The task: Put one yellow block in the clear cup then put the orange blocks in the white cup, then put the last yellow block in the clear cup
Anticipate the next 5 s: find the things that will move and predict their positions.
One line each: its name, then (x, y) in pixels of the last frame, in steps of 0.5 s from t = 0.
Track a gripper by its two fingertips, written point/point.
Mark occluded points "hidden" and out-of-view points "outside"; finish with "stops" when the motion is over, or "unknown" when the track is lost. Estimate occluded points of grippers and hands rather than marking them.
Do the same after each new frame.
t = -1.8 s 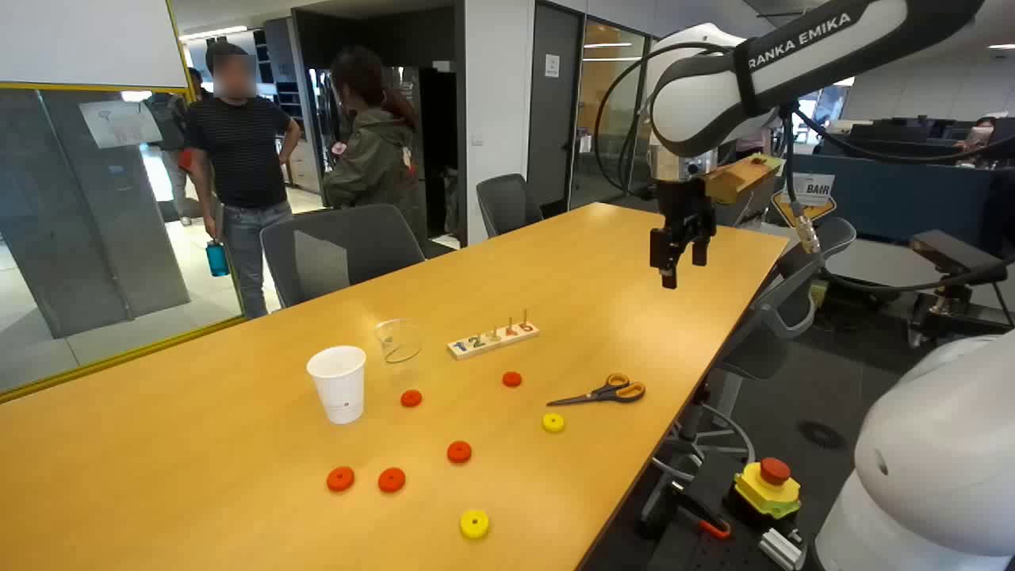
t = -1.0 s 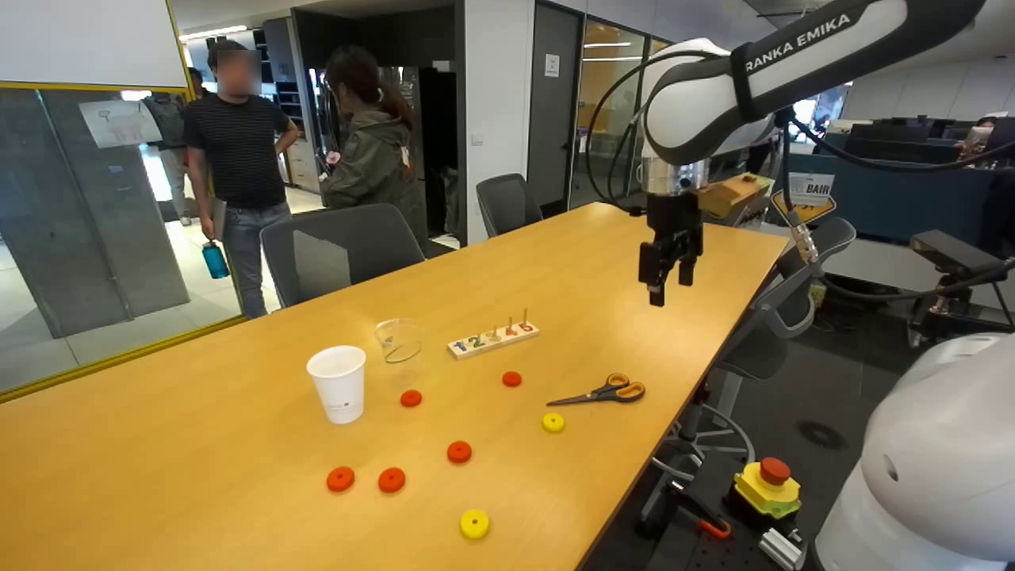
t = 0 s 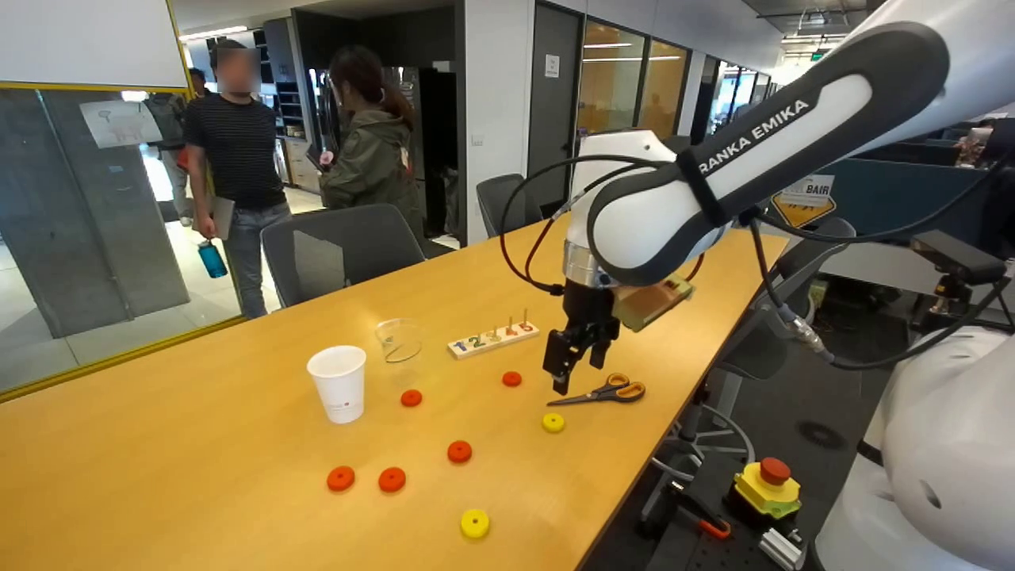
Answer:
yellow round block: (553, 422) (553, 422) (553, 422) (553, 422) (553, 422) (553, 422) (553, 422) (553, 421) (519, 399) (484, 374) (452, 349)
gripper: (595, 366)/(563, 390) (581, 391)/(541, 416) (589, 412)/(549, 433) (584, 422)/(545, 440) (578, 424)/(538, 443) (573, 417)/(535, 436) (572, 418)/(536, 436) (559, 418)/(542, 426) (535, 400)/(519, 411) (470, 354)/(453, 365) (435, 329)/(420, 339)

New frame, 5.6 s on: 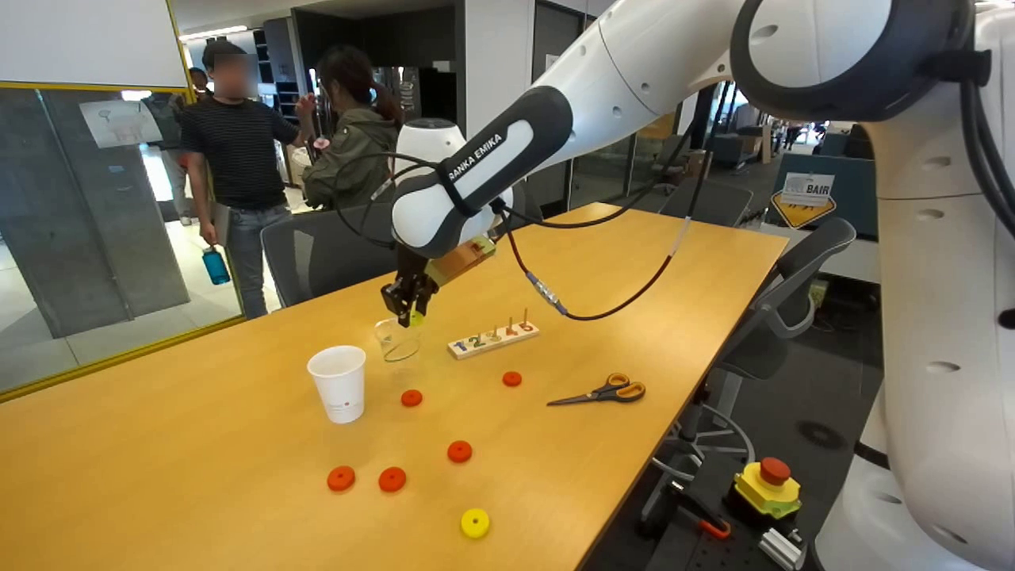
yellow round block: (414, 319) (407, 323) (402, 343) (402, 373) stops
gripper: (420, 314)/(405, 324) (412, 319)/(398, 329) (412, 319)/(392, 333) (427, 311)/(397, 333) (477, 312)/(448, 336) (520, 344)/(493, 368) (529, 365)/(502, 386) stops

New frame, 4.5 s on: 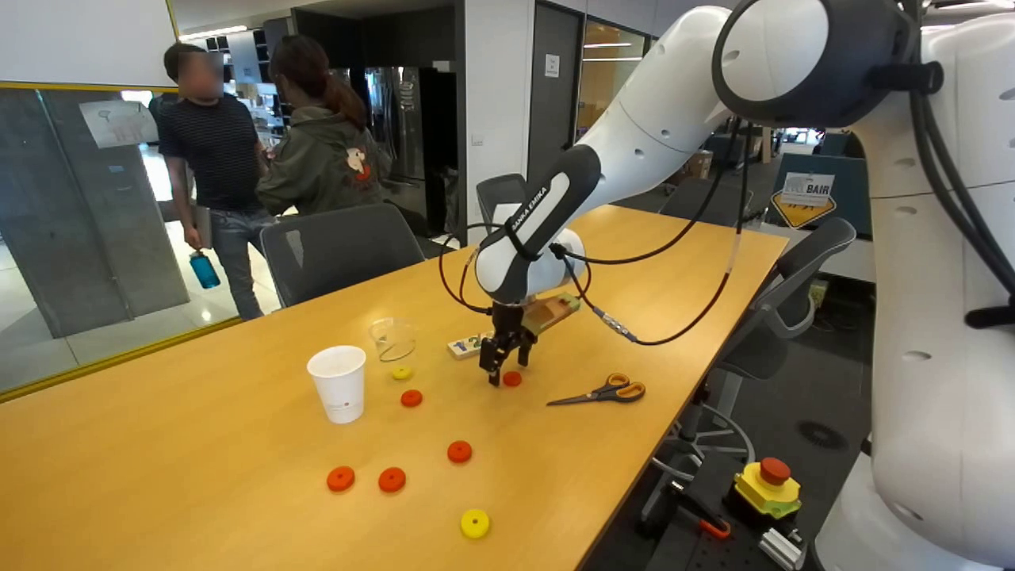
orange round block: (512, 379) (512, 379) (513, 378) (499, 366) (453, 352) (389, 356) (349, 360) (334, 356) hidden hidden hidden
gripper: (522, 365)/(496, 384) (525, 368)/(499, 387) (518, 374)/(506, 383) (508, 364)/(496, 374) (457, 335)/(445, 348) (386, 344)/(373, 359) (352, 354)/(338, 369) (336, 349)/(322, 363) (344, 345)/(323, 365) (355, 335)/(325, 365) (366, 356)/(341, 392)

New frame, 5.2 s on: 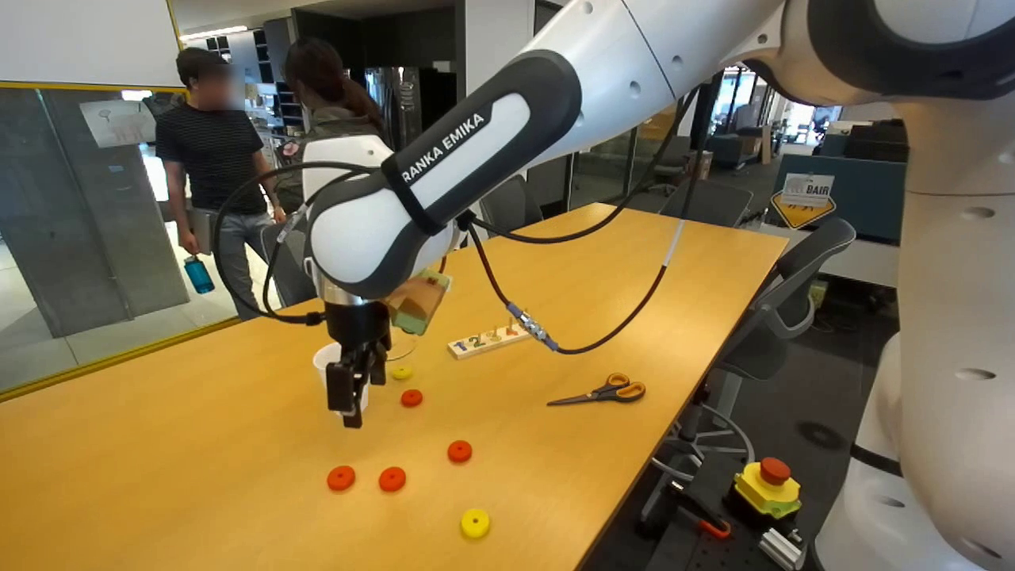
orange round block: (341, 477) (341, 477) hidden (341, 477) (341, 477) (341, 477) (341, 477) (341, 477) (342, 472) (344, 467) (337, 433)
gripper: (378, 384)/(355, 423) (377, 446)/(357, 493) (366, 469)/(347, 521) (348, 461)/(328, 514) (347, 454)/(326, 503) (353, 448)/(332, 496) (356, 448)/(335, 495) (353, 449)/(331, 494) (348, 458)/(334, 486) (345, 458)/(335, 478) (345, 422)/(335, 442)

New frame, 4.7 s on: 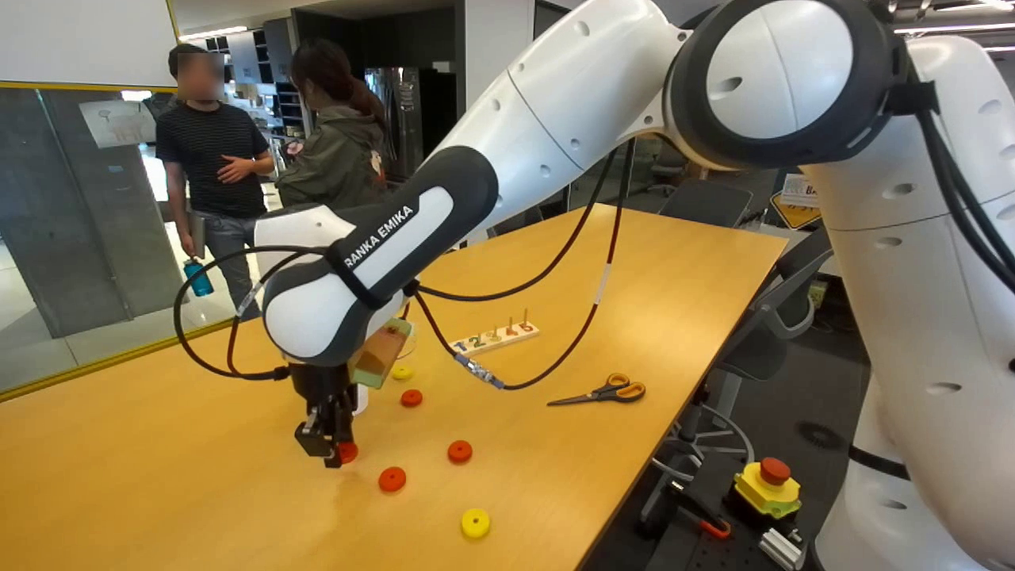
orange round block: (344, 452) (332, 417) (319, 382) (322, 357) hidden hidden hidden hidden hidden hidden hidden
gripper: (346, 444)/(336, 463) (333, 406)/(322, 425) (316, 372)/(306, 391) (322, 343)/(314, 362) (335, 336)/(325, 356) (349, 323)/(329, 358) (383, 336)/(364, 368) (415, 411)/(400, 452) (415, 446)/(398, 493) (412, 453)/(392, 501) (410, 456)/(389, 504)

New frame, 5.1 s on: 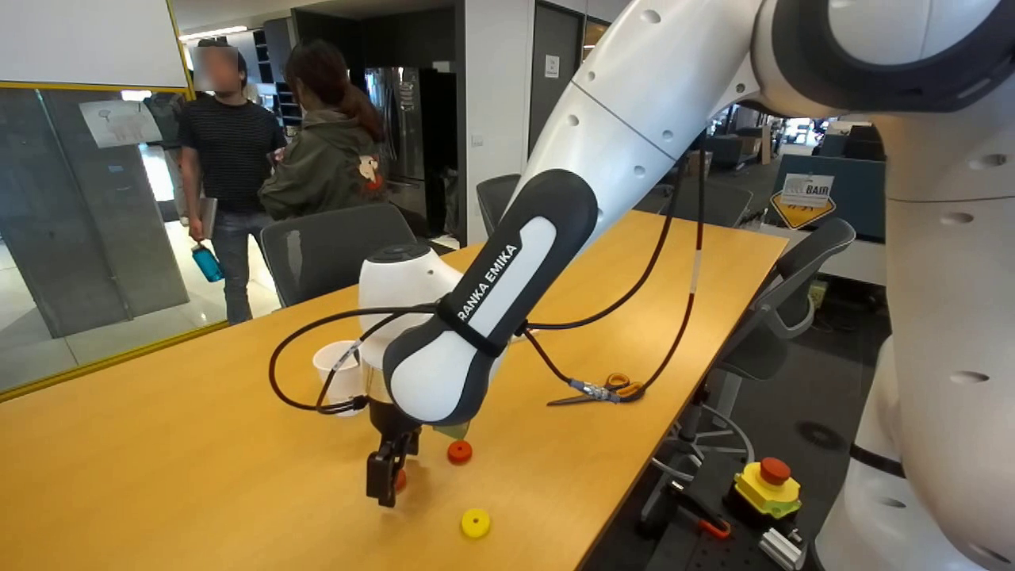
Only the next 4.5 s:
orange round block: (392, 479) (392, 479) (395, 473) (389, 441) (359, 380) (340, 352) hidden hidden hidden hidden
gripper: (409, 454)/(388, 502) (403, 454)/(383, 496) (393, 462)/(382, 483) (391, 435)/(379, 453) (361, 370)/(348, 386) (340, 341)/(326, 356) (338, 339)/(324, 353) (358, 331)/(330, 358) (394, 320)/(365, 348) (448, 348)/(421, 377)

